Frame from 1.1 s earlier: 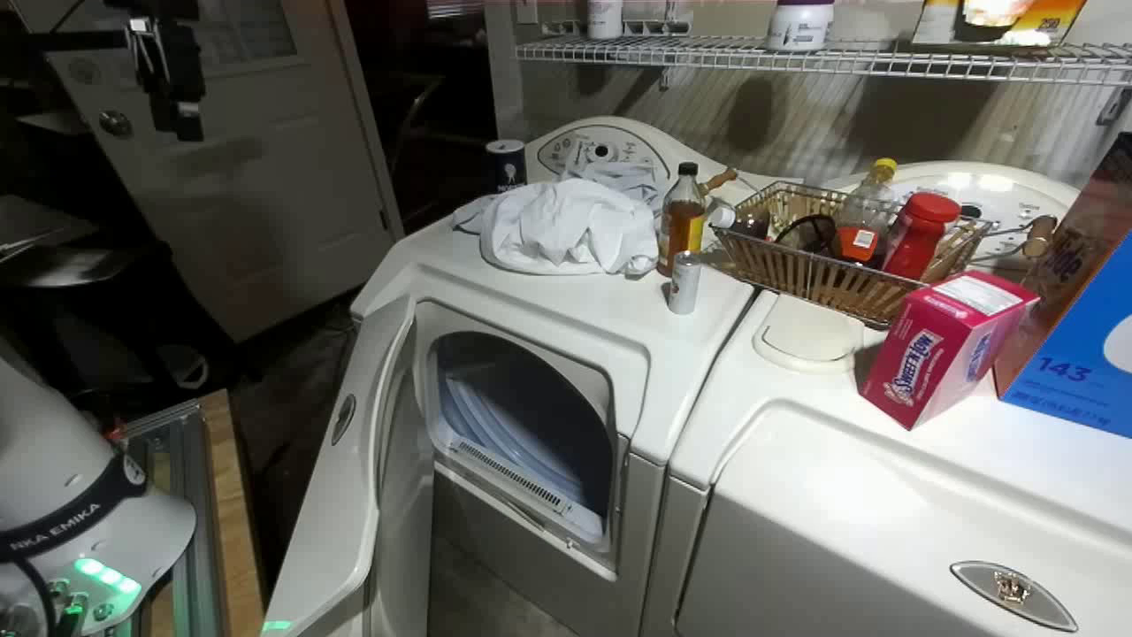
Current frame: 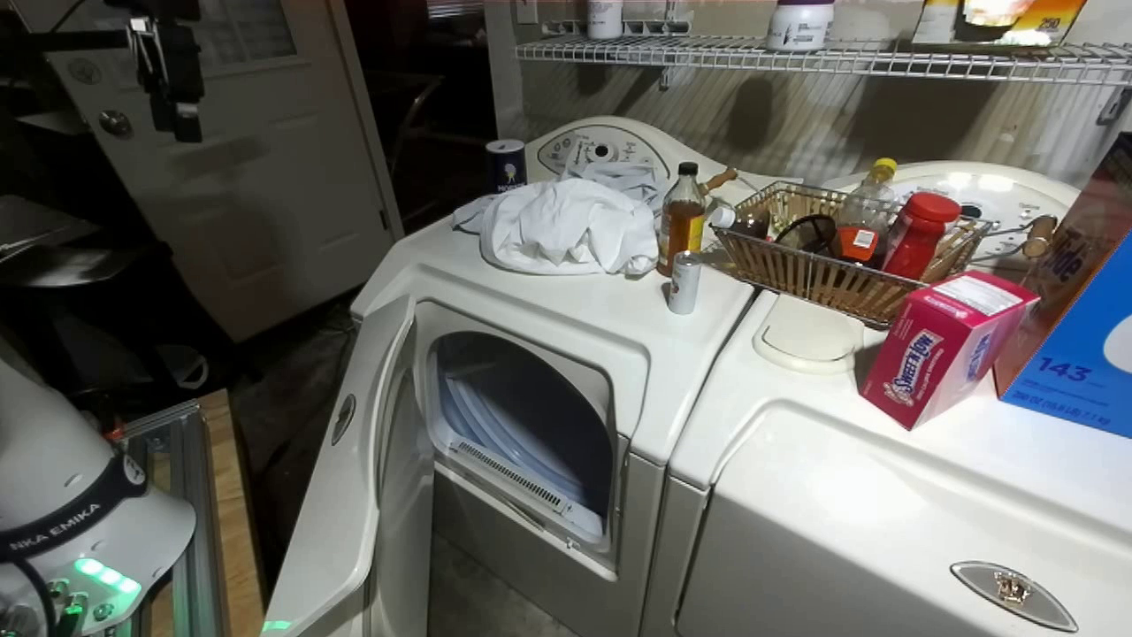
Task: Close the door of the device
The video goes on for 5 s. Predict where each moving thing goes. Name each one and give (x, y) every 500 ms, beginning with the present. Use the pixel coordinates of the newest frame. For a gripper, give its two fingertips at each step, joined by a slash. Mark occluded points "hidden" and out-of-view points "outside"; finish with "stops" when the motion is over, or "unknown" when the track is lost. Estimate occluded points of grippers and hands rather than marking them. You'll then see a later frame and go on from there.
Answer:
white dryer door: (364, 499) (364, 499) (364, 499) (364, 499) (364, 499) (364, 499) (364, 499) (401, 500) (441, 494) (475, 484) (491, 474)
gripper: (188, 141)/(170, 132) (172, 170)/(169, 145) (234, 292)/(224, 249) (323, 386)/(302, 332) (328, 381)/(307, 331) (305, 462)/(294, 404) (301, 518)/(302, 456) (377, 526)/(366, 475) (473, 484)/(442, 449) (506, 464)/(470, 435) (521, 453)/(480, 429)

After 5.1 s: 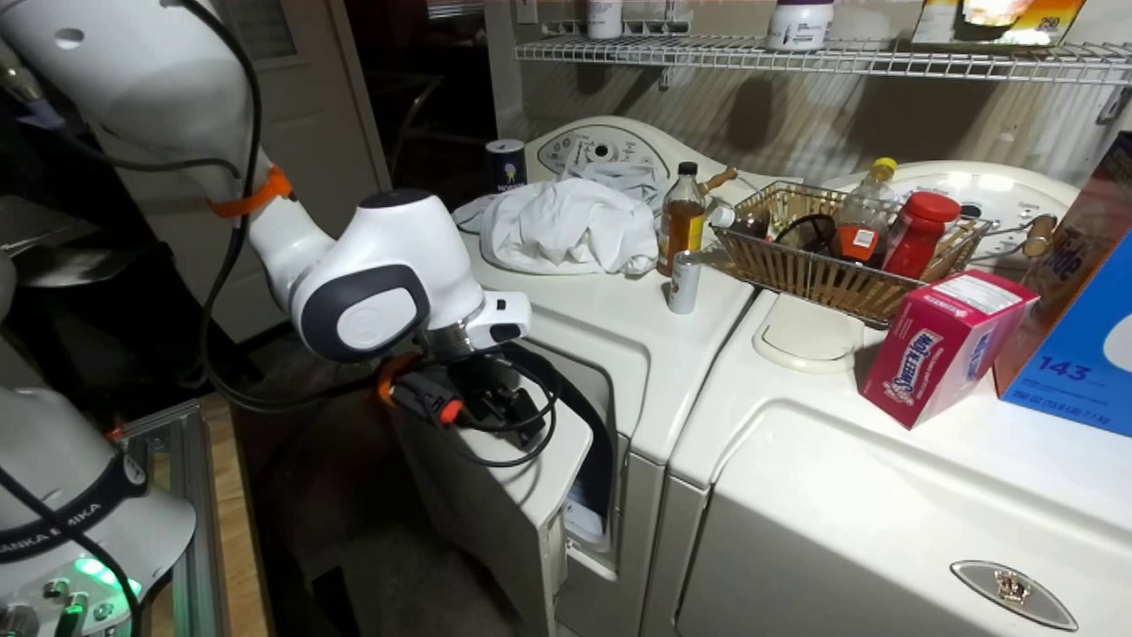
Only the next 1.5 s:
white dryer door: (493, 472) (501, 452) (508, 431) (513, 418)
gripper: (527, 448)/(485, 425) (562, 400)/(518, 386) (584, 379)/(536, 371) (585, 378)/(535, 371)

